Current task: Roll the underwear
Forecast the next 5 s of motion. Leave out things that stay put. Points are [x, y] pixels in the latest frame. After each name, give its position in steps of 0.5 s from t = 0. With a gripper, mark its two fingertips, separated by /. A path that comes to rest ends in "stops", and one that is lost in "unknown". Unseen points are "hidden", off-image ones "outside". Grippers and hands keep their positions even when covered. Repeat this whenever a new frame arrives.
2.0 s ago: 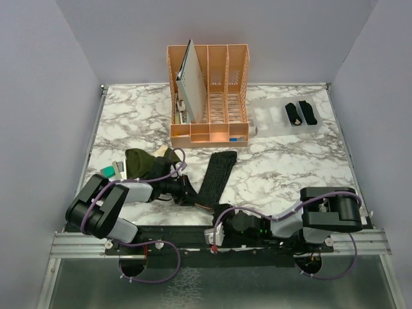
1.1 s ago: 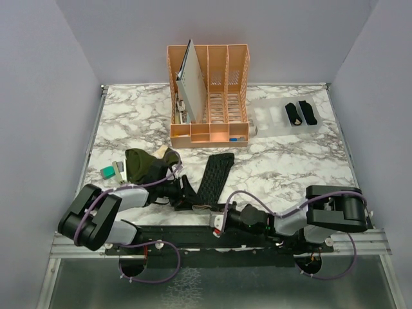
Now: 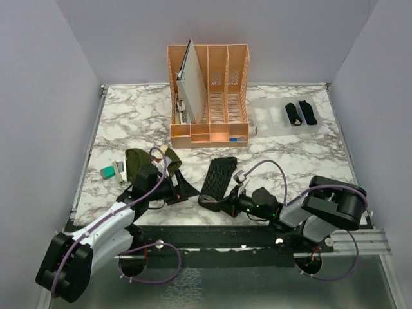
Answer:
black striped underwear: [217, 183] [216, 181] [217, 181] [220, 180] [222, 180] [225, 181] [227, 180] [226, 181] [225, 182] stops
robot's left gripper: [188, 197]/[199, 192] [189, 202]/[200, 197] [194, 199]/[203, 196] [198, 196]/[206, 193] [205, 192]/[210, 190] [205, 192]/[210, 191] [205, 193]/[211, 192] [205, 194]/[210, 193] [204, 196]/[210, 194] [197, 199]/[212, 194] [199, 200]/[211, 191]
robot's right gripper: [215, 203]/[216, 202] [212, 200]/[212, 199] [214, 199]/[215, 199] [215, 198]/[215, 198] [219, 198]/[221, 197] [220, 197]/[226, 188] [211, 210]/[214, 198] [212, 204]/[216, 195] [214, 202]/[215, 200] [215, 205]/[216, 203] [217, 206]/[218, 205]

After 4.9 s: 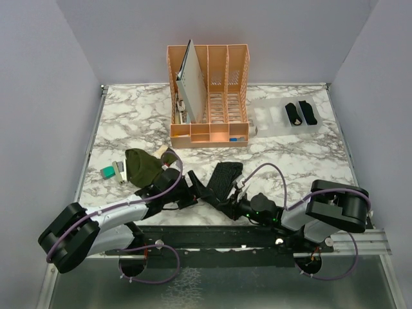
robot's left gripper: [197, 200]/[210, 192] [205, 198]/[211, 192] [210, 194]/[211, 194] [205, 200]/[206, 199] [201, 201]/[203, 200] [194, 200]/[207, 190] [189, 199]/[203, 193] [193, 196]/[205, 192] [201, 193]/[205, 191] [203, 193]/[207, 191] [204, 192]/[207, 191]
robot's right gripper: [217, 206]/[218, 205] [216, 206]/[217, 205] [215, 210]/[220, 202] [208, 215]/[211, 204] [206, 208]/[206, 206] [209, 207]/[210, 204] [210, 202]/[210, 201] [212, 201]/[212, 201] [212, 199]/[213, 200] [217, 200]/[222, 195] [210, 207]/[217, 191]

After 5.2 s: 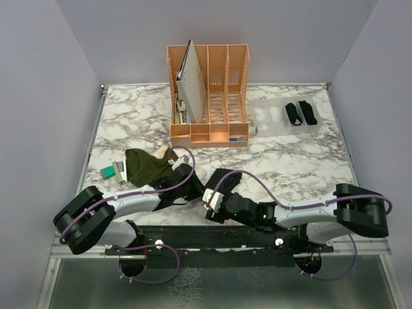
black striped underwear: [220, 187] [220, 187] [219, 188] [216, 191] [215, 192] [214, 194] [212, 196] [210, 196] [209, 196] [210, 193] [212, 191]
robot's left gripper: [204, 193]/[207, 191] [204, 193]/[207, 192] [199, 196]/[208, 192] [195, 199]/[209, 191] [202, 198]/[209, 194] [204, 199]/[205, 198] [203, 199]/[204, 198] [200, 199]/[201, 199] [199, 198]/[200, 198] [200, 195]/[201, 194] [201, 194]/[202, 193]
robot's right gripper: [208, 209]/[213, 194] [212, 205]/[217, 193] [213, 204]/[214, 202] [212, 205]/[214, 203] [212, 207]/[213, 206] [208, 209]/[213, 202] [206, 199]/[211, 194] [203, 202]/[210, 193] [204, 195]/[220, 182] [205, 200]/[220, 186] [208, 213]/[221, 194]

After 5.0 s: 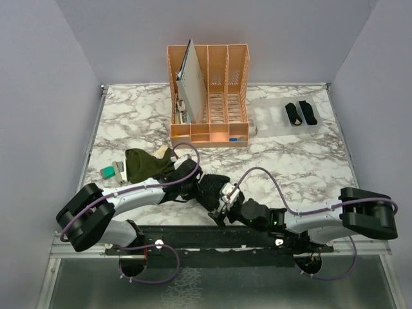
robot's left gripper: [201, 194]/[202, 193] [201, 194]/[202, 194] [201, 194]/[203, 194] [195, 196]/[202, 193] [188, 194]/[205, 186] [186, 194]/[204, 186] [187, 192]/[203, 186] [187, 199]/[203, 193] [191, 199]/[198, 195] [196, 195]/[199, 193] [196, 195]/[199, 194]
robot's right gripper: [208, 213]/[221, 194] [200, 214]/[209, 196] [205, 205]/[208, 200] [204, 207]/[207, 204] [203, 211]/[206, 207] [206, 211]/[208, 208] [207, 207]/[209, 205] [202, 204]/[204, 202] [202, 205]/[204, 203] [204, 204]/[211, 195] [204, 212]/[211, 194]

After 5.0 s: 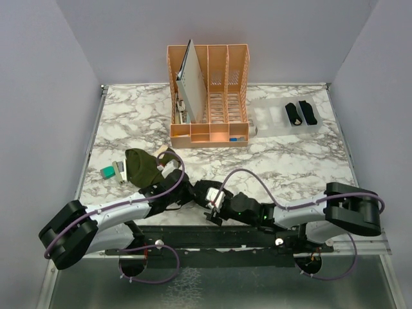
black striped underwear: [208, 194] [207, 193] [206, 194] [204, 196] [203, 197] [203, 198] [202, 197] [202, 196] [200, 196] [198, 199] [199, 200]
robot's left gripper: [196, 195]/[199, 194] [196, 195]/[199, 194] [191, 198]/[200, 193] [184, 202]/[197, 193] [192, 198]/[198, 194] [191, 199]/[196, 196] [193, 198]/[197, 195] [193, 198]/[198, 195] [193, 197]/[197, 194] [184, 200]/[199, 189] [179, 198]/[196, 186]
robot's right gripper: [204, 212]/[210, 195] [205, 207]/[209, 195] [205, 204]/[205, 202] [202, 203]/[203, 202] [202, 205]/[203, 203] [200, 205]/[206, 196] [201, 212]/[205, 198] [200, 209]/[203, 196] [199, 203]/[200, 201] [197, 208]/[198, 206] [199, 206]/[200, 205]

